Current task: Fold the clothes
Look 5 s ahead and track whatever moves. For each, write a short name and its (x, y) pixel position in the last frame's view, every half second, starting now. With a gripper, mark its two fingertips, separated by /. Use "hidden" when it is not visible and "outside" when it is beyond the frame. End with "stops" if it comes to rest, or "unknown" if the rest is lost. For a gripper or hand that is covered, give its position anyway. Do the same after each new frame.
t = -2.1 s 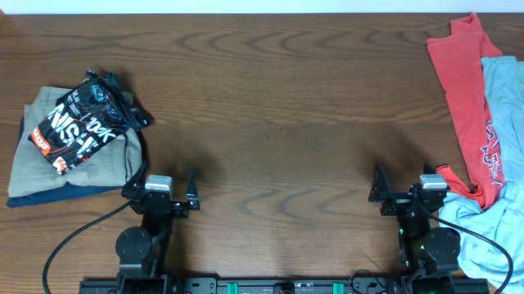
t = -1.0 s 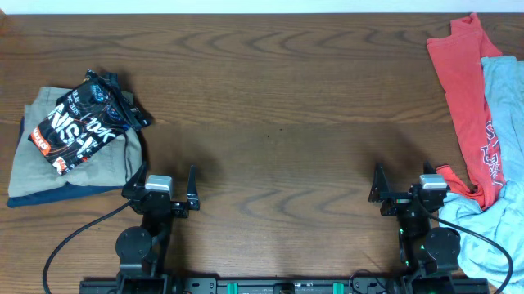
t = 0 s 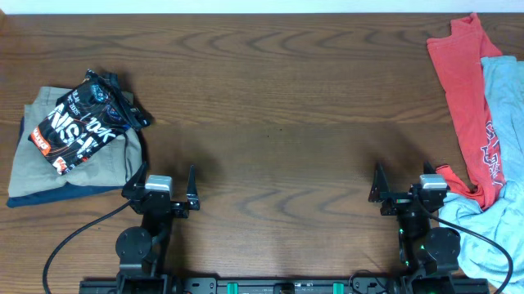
light blue t-shirt: (501, 180) (501, 180) (501, 180) (501, 180) (501, 180) (501, 180) (501, 180) (501, 180) (500, 180) (490, 172) (466, 153)
red printed shirt: (477, 116) (477, 116) (477, 116) (477, 116) (477, 116) (477, 116) (477, 116) (477, 117) (477, 118) (477, 123) (477, 134)
robot's left gripper: (148, 164)/(192, 168) (148, 164)/(192, 168) (148, 164)/(192, 168) (148, 164)/(192, 167) (164, 178)/(203, 180) (174, 176)/(211, 178) (179, 180)/(215, 181) stops
robot's right gripper: (378, 164)/(423, 163) (378, 164)/(423, 163) (378, 164)/(423, 163) (375, 165)/(417, 163) (383, 174)/(426, 178) (394, 178)/(435, 191) (439, 188)/(467, 215) (466, 199)/(482, 223) (472, 214)/(472, 214) (489, 192)/(489, 192) (489, 109)/(489, 109)

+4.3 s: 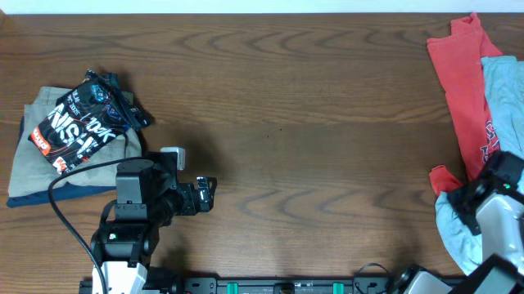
light blue t-shirt: (499, 180) (476, 161) (452, 142) (425, 140) (396, 148) (381, 151) (377, 151) (377, 151) (349, 131) (334, 121) (334, 121)
red printed shirt: (477, 118) (477, 130) (478, 141) (478, 145) (477, 145) (475, 146) (473, 147) stops
robot's left gripper: (179, 181)/(215, 181) (179, 181)/(215, 181) (179, 181)/(215, 181) (179, 181)/(215, 181) (179, 180)/(215, 179) (204, 177)/(234, 168) (262, 189)/(290, 181) (291, 181)/(292, 181) (207, 100)/(207, 100) (188, 137)/(215, 119) (273, 170)/(303, 164)
robot's right gripper: (469, 213)/(469, 213) (489, 153)/(489, 153) (437, 90)/(437, 90) (323, 114)/(323, 114) (332, 117)/(373, 111) (380, 131)/(425, 135) (397, 134)/(443, 143) (398, 135)/(444, 144) (406, 134)/(452, 146) stops

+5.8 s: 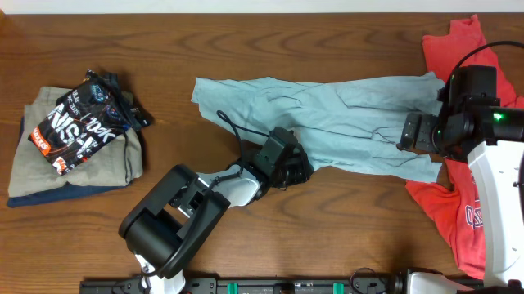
light blue t-shirt: (334, 121) (326, 125) (321, 128) (321, 128) (320, 128) (305, 129) (287, 129) (287, 129) (285, 131) (276, 145) (277, 146)
robot's left gripper: (313, 169)/(313, 169) (241, 183)/(242, 183) (173, 163)/(174, 162) (234, 191)/(255, 180) (277, 185)/(279, 184) (191, 167)/(198, 160) (209, 197)/(232, 180) (227, 188)/(241, 176) (218, 204)/(219, 203) (174, 202)/(175, 201) (174, 202)/(175, 201)
robot's right gripper: (406, 136)/(452, 148) (408, 137)/(455, 148) (408, 139)/(454, 150) (408, 140)/(454, 151) (408, 140)/(454, 151) (408, 140)/(454, 151) (408, 140)/(454, 151) (408, 141)/(454, 153) (407, 142)/(454, 153) (399, 166)/(412, 169) (392, 187)/(396, 188)

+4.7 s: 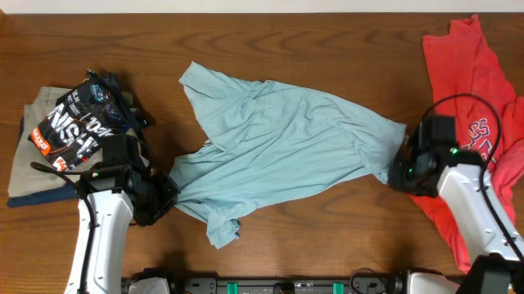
light blue t-shirt: (275, 145) (278, 146) (278, 146) (278, 146) (278, 146) (286, 145) stops
red printed shirt: (470, 147) (475, 142) (483, 142) stops
robot's right gripper: (394, 181)/(399, 183) (420, 192)/(422, 194) (458, 173)/(469, 189) (394, 135)/(418, 145) (397, 131)/(397, 131) (439, 62)/(449, 68) (405, 123)/(436, 142) (391, 143)/(418, 156) (388, 138)/(407, 146) (402, 129)/(402, 129) (403, 101)/(432, 118)

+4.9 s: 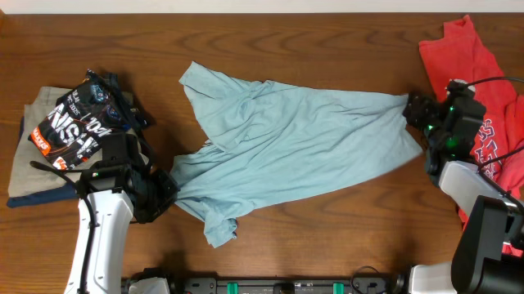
light blue t-shirt: (286, 144) (287, 145) (287, 145) (287, 145) (287, 145) (288, 143) (292, 132) (292, 139) (289, 154) (287, 159) (287, 159)
robot's left gripper: (173, 198)/(174, 198) (173, 196)/(174, 195) (173, 196)/(174, 195) (173, 196)/(174, 195) (173, 196)/(174, 195) (173, 194)/(174, 193) (150, 143)/(150, 142) (127, 126)/(128, 125) (189, 171)/(190, 171) (214, 198)/(215, 197) (211, 200)/(222, 197)
robot's right gripper: (411, 92)/(431, 103) (398, 143)/(428, 162) (400, 156)/(431, 173) (403, 154)/(425, 167) (413, 160)/(414, 160) (413, 166)/(413, 166) (456, 121)/(456, 121) (501, 102)/(501, 102) (473, 123)/(473, 123) (460, 138)/(460, 138) (461, 137)/(461, 137)

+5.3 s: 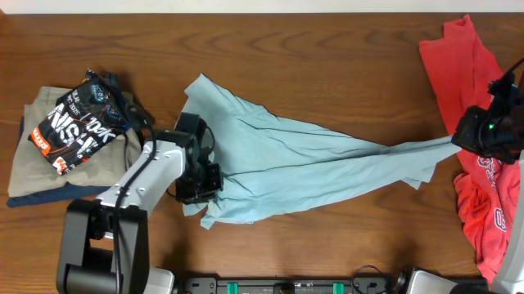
light blue t-shirt: (287, 159) (300, 143) (313, 127) (307, 133) (302, 126) (305, 88) (306, 66) (300, 104) (295, 133) (294, 122) (293, 112)
robot's left gripper: (215, 199)/(216, 199) (202, 154)/(203, 154) (139, 96)/(140, 96) (132, 85)/(133, 85) outside outside (190, 115)/(190, 115) (195, 199)/(196, 199) (187, 179)/(188, 179) (180, 138)/(180, 137) (173, 139)/(193, 126)
robot's right gripper: (461, 137)/(461, 137) (463, 129)/(463, 129) outside outside outside outside (456, 90)/(456, 90) (428, 180)/(428, 180) (435, 169)/(435, 169) (433, 119)/(433, 119) (416, 101)/(430, 107)

